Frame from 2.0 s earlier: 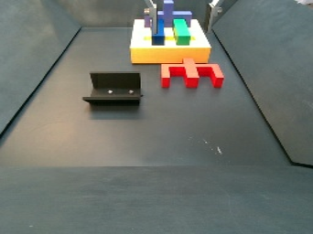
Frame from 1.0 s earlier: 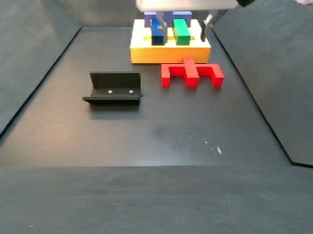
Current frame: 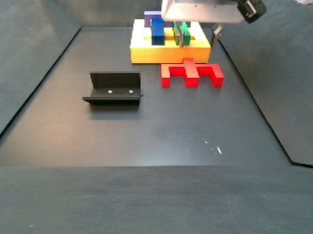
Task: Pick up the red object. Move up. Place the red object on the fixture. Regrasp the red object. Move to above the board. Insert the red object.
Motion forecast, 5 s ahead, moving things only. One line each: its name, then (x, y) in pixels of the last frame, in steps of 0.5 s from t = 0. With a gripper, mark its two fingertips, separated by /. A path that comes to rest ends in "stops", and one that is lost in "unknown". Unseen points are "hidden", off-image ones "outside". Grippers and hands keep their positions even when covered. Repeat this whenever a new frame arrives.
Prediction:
red three-pronged block: (191, 73) (191, 73) (191, 73) (192, 73) (197, 71) (199, 71) (200, 70) (201, 63) (196, 54) (180, 50) (163, 52)
gripper: (181, 46)/(210, 46) (179, 56)/(207, 57) (178, 62)/(207, 63) (179, 68)/(207, 68) (187, 65)/(200, 65) (188, 64)/(201, 64) (190, 66)/(203, 66) (191, 53)/(204, 53) (186, 52)/(200, 52) (169, 42)/(185, 44) (152, 43)/(168, 44)

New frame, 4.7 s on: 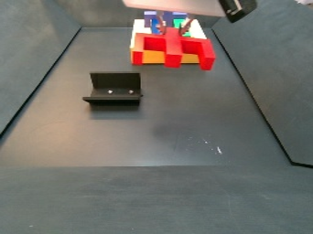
red three-pronged block: (173, 48) (156, 55) (140, 56) (125, 57) (116, 64) (110, 71) (107, 79) stops
gripper: (161, 40)/(178, 41) (145, 45)/(162, 45) (129, 43)/(146, 43) (113, 39)/(130, 38) (104, 48)/(121, 46) (99, 53)/(114, 51) (96, 62)/(111, 60) (87, 61)/(122, 58) (80, 46)/(118, 45) (79, 49)/(117, 48) (83, 49)/(121, 49)

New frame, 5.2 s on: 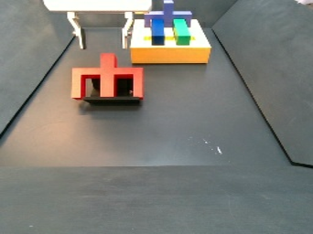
gripper: (84, 48)/(122, 48) (87, 46)/(125, 48) (91, 58)/(127, 59) (92, 63)/(127, 64) (91, 65)/(126, 66) (100, 64)/(116, 65) (101, 64)/(117, 64) (101, 59)/(117, 59) (91, 14)/(110, 15) outside outside

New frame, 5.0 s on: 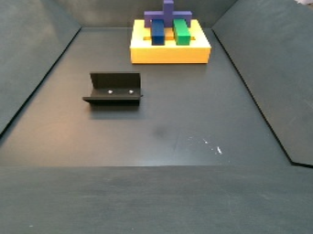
red three-pronged block: hidden hidden hidden hidden (170, 0) (170, 7) (171, 13) (170, 16) (170, 20) (171, 22) (171, 24)
gripper: outside outside outside outside outside outside outside (164, 5)/(177, 5) (162, 8)/(175, 8) (163, 10)/(176, 9) (163, 12)/(176, 12)

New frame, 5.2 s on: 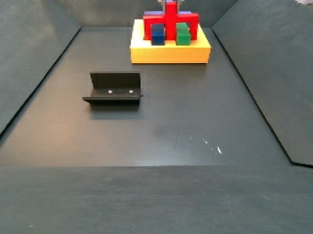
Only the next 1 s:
red three-pronged block: (171, 24) (169, 30) (170, 32)
gripper: (163, 12)/(176, 12) (161, 18)/(174, 18) (163, 20)/(176, 20)

